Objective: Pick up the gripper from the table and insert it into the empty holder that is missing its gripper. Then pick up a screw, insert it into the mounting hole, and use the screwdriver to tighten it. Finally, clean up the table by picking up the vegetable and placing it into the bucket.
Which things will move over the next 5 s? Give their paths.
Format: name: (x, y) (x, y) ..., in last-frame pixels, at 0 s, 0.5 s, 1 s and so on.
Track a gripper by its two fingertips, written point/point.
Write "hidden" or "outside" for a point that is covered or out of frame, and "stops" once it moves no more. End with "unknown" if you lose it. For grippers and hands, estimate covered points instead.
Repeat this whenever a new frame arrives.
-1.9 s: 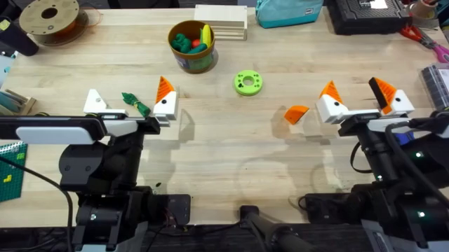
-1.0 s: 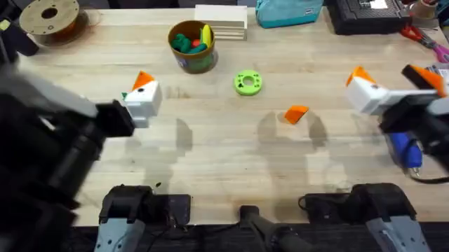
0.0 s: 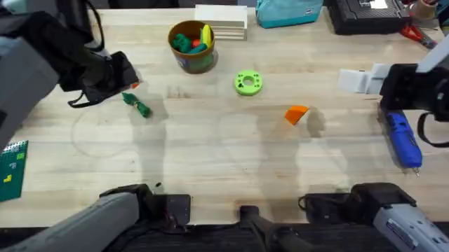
left gripper: (90, 70)/(139, 83) (119, 68)/(185, 73) (149, 73)/(215, 87) (174, 54)/(244, 65) (169, 68)/(236, 90) (164, 85)/(226, 107) (164, 90)/(224, 108) (168, 90)/(226, 111) (185, 95)/(240, 129) (198, 100)/(248, 144) (201, 100)/(249, 146)
right gripper: (342, 89)/(382, 80) (342, 89)/(382, 80) (342, 89)/(382, 80) (342, 89)/(382, 80) (342, 89)/(382, 80) (342, 89)/(382, 80) (342, 89)/(382, 80) (342, 89)/(381, 80) (341, 90)/(381, 81) (326, 101)/(360, 90) (289, 122)/(306, 105)

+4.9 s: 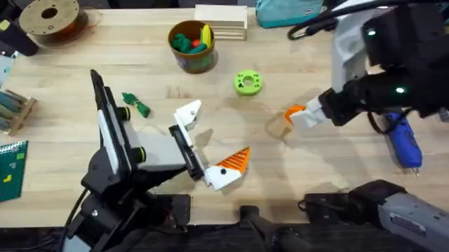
orange gripper finger: (296, 114) (285, 104) (275, 95) (260, 91) (228, 110) (217, 115) (212, 116) (207, 117) (201, 113) stops
left gripper: (201, 100)/(249, 146) (201, 100)/(249, 147) (201, 101)/(250, 147) (201, 101)/(250, 147) (201, 102)/(250, 146) (200, 102)/(250, 146) (200, 103)/(249, 145) (200, 103)/(249, 145) (194, 100)/(245, 135) stops
right gripper: (290, 125)/(309, 106) (282, 110)/(295, 100) (273, 96)/(280, 94) (262, 88)/(263, 93) (238, 106)/(240, 112) (228, 110)/(231, 116) (221, 109)/(224, 116) (214, 109)/(218, 117) (204, 104)/(209, 114) stops

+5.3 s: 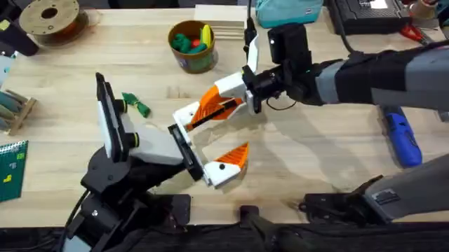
left gripper: (199, 102)/(248, 141) (199, 102)/(248, 142) (220, 107)/(249, 144) (226, 109)/(249, 145) stops
right gripper: (200, 102)/(210, 117) (199, 102)/(210, 118) (201, 95)/(216, 116) (208, 48)/(222, 71) (216, 57)/(235, 67) (224, 82)/(248, 77) (229, 86)/(249, 80) (234, 86)/(245, 82) (239, 85)/(242, 83) (226, 88)/(230, 86) (214, 91)/(217, 89)

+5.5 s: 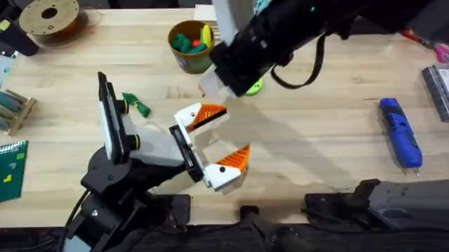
orange gripper finger: (206, 116) (206, 116) (206, 116) (206, 116) (206, 116) (206, 116) (206, 116) (206, 116) (206, 116) (206, 117) (214, 125)
small black screw: (203, 95) hidden hidden hidden hidden hidden hidden hidden (193, 114) (194, 115) (199, 125)
left gripper: (227, 109)/(249, 145) (227, 109)/(249, 145) (227, 109)/(249, 145) (227, 109)/(249, 144) (227, 110)/(249, 144) (227, 110)/(249, 144) (227, 111)/(249, 144) (227, 111)/(249, 144) (227, 111)/(249, 144) (227, 111)/(248, 143) (233, 120)/(242, 133)
right gripper: (201, 94)/(205, 92) (191, 111)/(194, 109) (191, 112)/(194, 110) (191, 114)/(194, 112) (190, 114)/(194, 112) (190, 115)/(195, 111) (184, 120)/(198, 109) (183, 123)/(198, 103) (210, 131)/(230, 104) (249, 140)/(272, 110) (258, 142)/(282, 112)

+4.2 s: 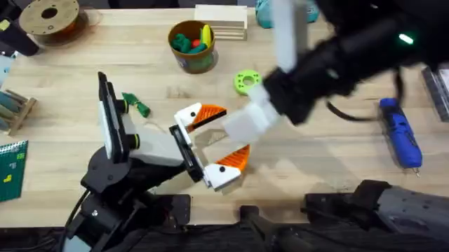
orange gripper finger: (206, 116) (207, 118) (218, 130) stops
small black screw: (193, 114) (194, 116) (202, 132) stops
blue electric screwdriver: (401, 134) (401, 134) (401, 134) (401, 134) (401, 134) (401, 134) (401, 135) (401, 135) (401, 135) (407, 116) (419, 85)
left gripper: (227, 111)/(249, 144) (228, 112)/(248, 141) (237, 125)/(238, 127) stops
right gripper: (228, 135)/(251, 106) (263, 143)/(286, 112) (254, 141)/(280, 112) (310, 108)/(346, 94) (360, 87)/(402, 85) (380, 111)/(417, 112) (387, 121)/(418, 122) (385, 121)/(410, 121) (383, 121)/(402, 120) (392, 101)/(408, 100) (410, 68)/(424, 67)

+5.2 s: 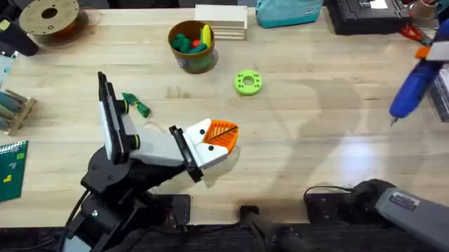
blue electric screwdriver: (423, 73) (334, 49) (255, 32) (214, 44) (183, 58) (184, 61) (184, 63) (183, 67) (187, 33) (220, 41) hidden
right gripper: (417, 55)/(431, 54) (327, 26)/(338, 24) (246, 5)/(254, 0) (196, 24)/(206, 6) (163, 55)/(175, 21) (164, 59)/(176, 25) (164, 62)/(175, 29) (163, 65)/(174, 32) (181, 13)/(192, 7) (202, 28)/(214, 2) (281, 39)/(289, 30)

